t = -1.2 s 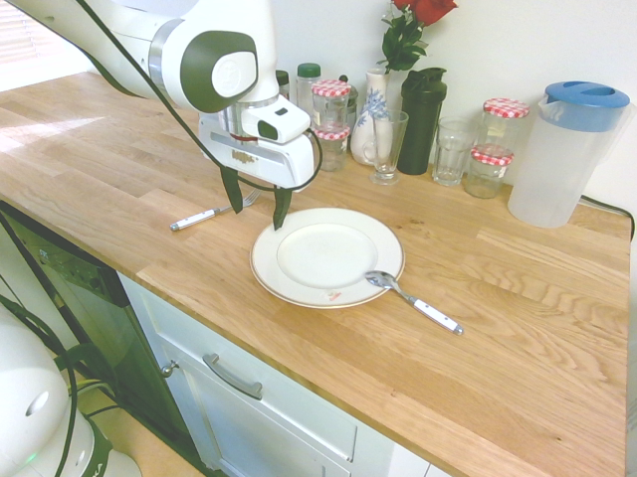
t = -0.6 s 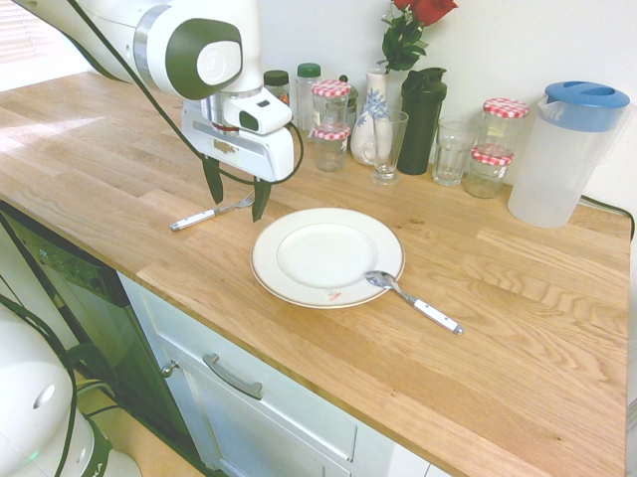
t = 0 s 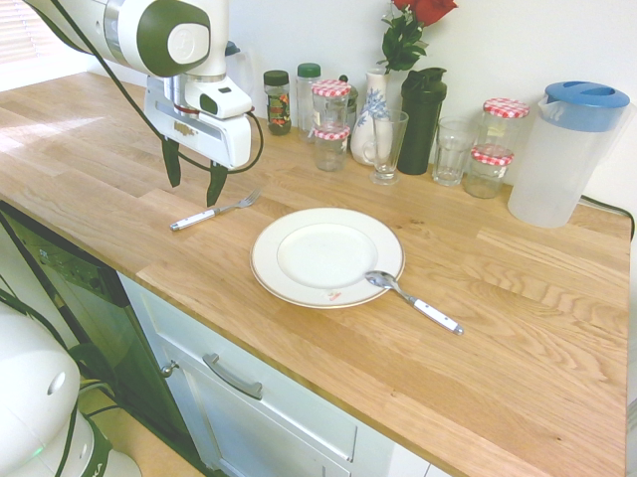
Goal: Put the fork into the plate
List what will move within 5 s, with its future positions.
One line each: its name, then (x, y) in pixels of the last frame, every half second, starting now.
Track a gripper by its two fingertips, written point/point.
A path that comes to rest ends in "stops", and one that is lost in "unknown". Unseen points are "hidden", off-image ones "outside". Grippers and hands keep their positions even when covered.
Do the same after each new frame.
fork with white handle: (216, 211) (216, 211) (216, 211) (215, 209) (215, 207) (215, 202) (231, 200) (273, 225) (292, 245) (300, 252) (305, 255)
gripper: (212, 201)/(179, 183) (206, 214)/(177, 197) (209, 219)/(183, 202) (208, 218)/(192, 208) (201, 214)/(195, 210) (202, 207)/(201, 206) (215, 199)/(214, 199) (256, 230)/(255, 229) (275, 251)/(274, 250) (285, 262)/(285, 261) (288, 262)/(287, 261)

